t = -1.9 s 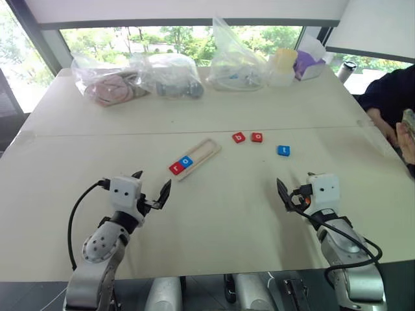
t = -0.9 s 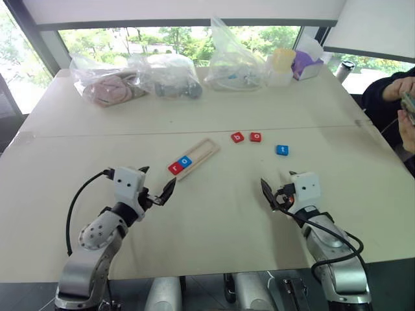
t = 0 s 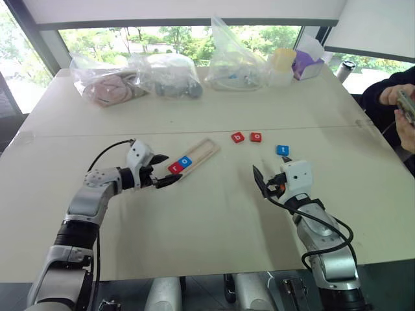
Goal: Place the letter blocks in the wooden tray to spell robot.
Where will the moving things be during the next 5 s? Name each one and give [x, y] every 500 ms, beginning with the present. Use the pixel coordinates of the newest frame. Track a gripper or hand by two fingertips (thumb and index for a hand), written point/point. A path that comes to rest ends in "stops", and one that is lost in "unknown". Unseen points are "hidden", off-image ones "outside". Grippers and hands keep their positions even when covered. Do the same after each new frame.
wooden tray: [194, 159] [195, 159] [198, 161] [211, 177] [221, 200] [224, 210] [217, 210] stops
red letter r block: [175, 168] [176, 168] [179, 168] [195, 180] [204, 200] [206, 208] [199, 209] stops
blue letter o block: [185, 162] [186, 161] [189, 163] [207, 176] [217, 198] [220, 207] [214, 207] stops
red letter b block: [237, 137] [239, 137] [239, 139] [239, 139] [239, 139] [237, 139] [229, 139] [225, 139] [225, 138] [225, 138] [230, 145]
red letter o block: [255, 137] [257, 137] [257, 139] [257, 139] [257, 139] [256, 139] [247, 138] hidden hidden hidden hidden
blue letter t block: [283, 150] [283, 151] [283, 152] [284, 152] [284, 152] [282, 152] [273, 150] [268, 149] hidden hidden hidden
smartphone: [407, 108] [406, 102] [404, 108] [405, 111] [403, 110] [402, 109] [388, 104] [382, 102] [385, 102] stops
left gripper: [169, 157]/[183, 174] [174, 159]/[189, 176] [176, 161]/[189, 177] [188, 174]/[198, 193] [197, 191]/[202, 215] [199, 196]/[203, 225] [183, 197]/[187, 227] [166, 185]/[175, 213] [165, 168]/[178, 194] [167, 165]/[182, 190] [168, 165]/[185, 189]
right gripper: [253, 165]/[282, 156] [252, 166]/[281, 157] [252, 168]/[281, 159] [255, 168]/[284, 159] [260, 166]/[289, 157] [260, 163]/[290, 153] [253, 160]/[282, 149] [234, 152]/[260, 140] [215, 143]/[234, 129] [213, 145]/[225, 131] [223, 146]/[230, 138]
human hand on the left: [396, 100]/[403, 98] [393, 100]/[400, 98] [391, 104]/[397, 102] [394, 110]/[402, 115] [376, 113]/[380, 118] [368, 113]/[369, 118] [357, 109]/[357, 114] [352, 106]/[351, 112] stops
human hand on the right: [396, 110]/[403, 111] [396, 108]/[403, 110] [393, 110]/[401, 113] [393, 111]/[401, 114] [391, 113]/[398, 115] [390, 112]/[397, 114] [378, 107]/[396, 113] [372, 104]/[398, 114] stops

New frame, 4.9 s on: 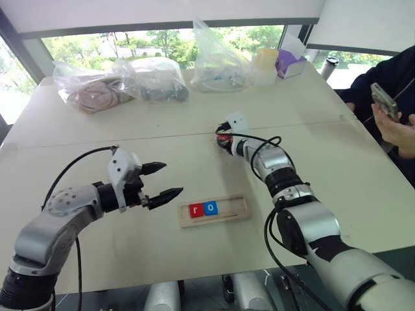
red letter b block: [224, 139] [253, 168] [274, 190] [278, 193] [278, 193] [279, 193] [256, 190] [238, 204] [233, 204] [229, 205] [224, 206]
smartphone: [385, 102] [391, 105] [394, 106] stops
left gripper: [167, 164]/[184, 188] [173, 168]/[189, 193] [179, 168]/[193, 194] [180, 166]/[194, 192] [181, 163]/[196, 189] stops
right gripper: [217, 141]/[224, 133] [245, 170]/[254, 161] [267, 191]/[275, 182] [268, 199]/[286, 180] [274, 204]/[280, 178] [276, 205]/[276, 184] [256, 199]/[255, 182] [237, 211]/[235, 196] [233, 212]/[230, 197] [228, 212]/[226, 197] [223, 213]/[220, 198]
human hand on the left: [353, 106]/[352, 111] [359, 109]/[358, 114] stops
human hand on the right: [373, 104]/[401, 114] [380, 107]/[407, 117] [382, 108]/[409, 117] stops

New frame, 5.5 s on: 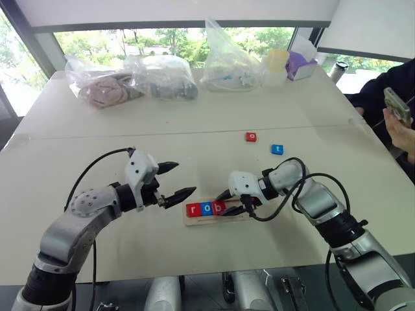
red letter o block: [251, 137] [251, 137] [251, 137] hidden [250, 135] [248, 136] [272, 160] [279, 185] [278, 196] [279, 196] [265, 192]
left gripper: [180, 163]/[196, 187] [180, 162]/[198, 186] [182, 162]/[199, 186] [183, 162]/[200, 187] [185, 162]/[202, 187] [185, 162]/[202, 187] [186, 164]/[203, 189] [188, 164]/[204, 189] [190, 162]/[206, 187] stops
right gripper: [218, 215]/[215, 200] [220, 215]/[217, 199] [221, 219]/[217, 195] [225, 182]/[232, 159] [236, 140]/[249, 128] [239, 137]/[249, 130] [261, 160]/[271, 153] [269, 181]/[286, 166] [277, 204]/[287, 180] [281, 211]/[282, 189] [265, 202]/[265, 185]
human hand on the left: [362, 110]/[362, 115] [362, 110]/[362, 115] [362, 110]/[362, 115] [364, 111]/[364, 118] [379, 102]/[387, 109] [388, 98]/[398, 98] [386, 100]/[396, 97] [386, 102]/[396, 98] [384, 102]/[394, 98] [384, 103]/[394, 100] [386, 103]/[396, 101]

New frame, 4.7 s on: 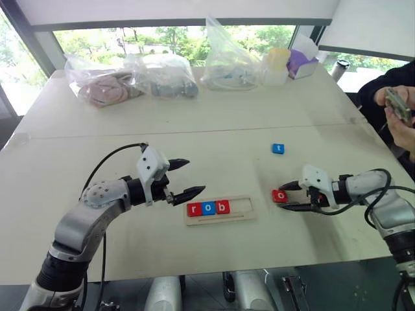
red letter o block: [279, 196] [254, 190] [240, 207] [237, 203] [238, 205] stops
blue letter t block: [278, 148] [279, 149] [279, 149] [278, 148] [278, 149] hidden [277, 148] [279, 152] [285, 190] [284, 193] [283, 194]
right gripper: [279, 206]/[279, 189] [255, 199]/[254, 183] [242, 215]/[240, 199] [238, 211]/[237, 195] [239, 220]/[235, 190] [244, 155]/[263, 137] [261, 150]/[279, 137] [270, 152]/[282, 146] [276, 189]/[288, 184] [266, 197]/[285, 178] [279, 210]/[284, 186]

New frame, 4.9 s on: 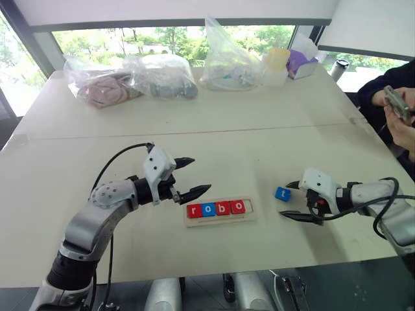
blue letter t block: [283, 194] [283, 193] [268, 202] [257, 205] [251, 205] [246, 206] stops
left gripper: [195, 159]/[211, 185] [195, 160]/[211, 186] [195, 161]/[211, 187] [194, 163]/[210, 189] [194, 163]/[211, 189] [197, 161]/[215, 186] [196, 162]/[214, 188] [196, 163]/[213, 188] [195, 163]/[212, 189] [192, 164]/[209, 189] [184, 170]/[200, 196]
right gripper: [279, 213]/[285, 186] [278, 201]/[281, 186] [265, 210]/[264, 194] [255, 213]/[252, 196] [250, 213]/[247, 197] [245, 214]/[241, 199] [242, 214]/[239, 198] [241, 214]/[238, 195] [244, 214]/[240, 183] [249, 213]/[246, 182] [259, 217]/[257, 185]

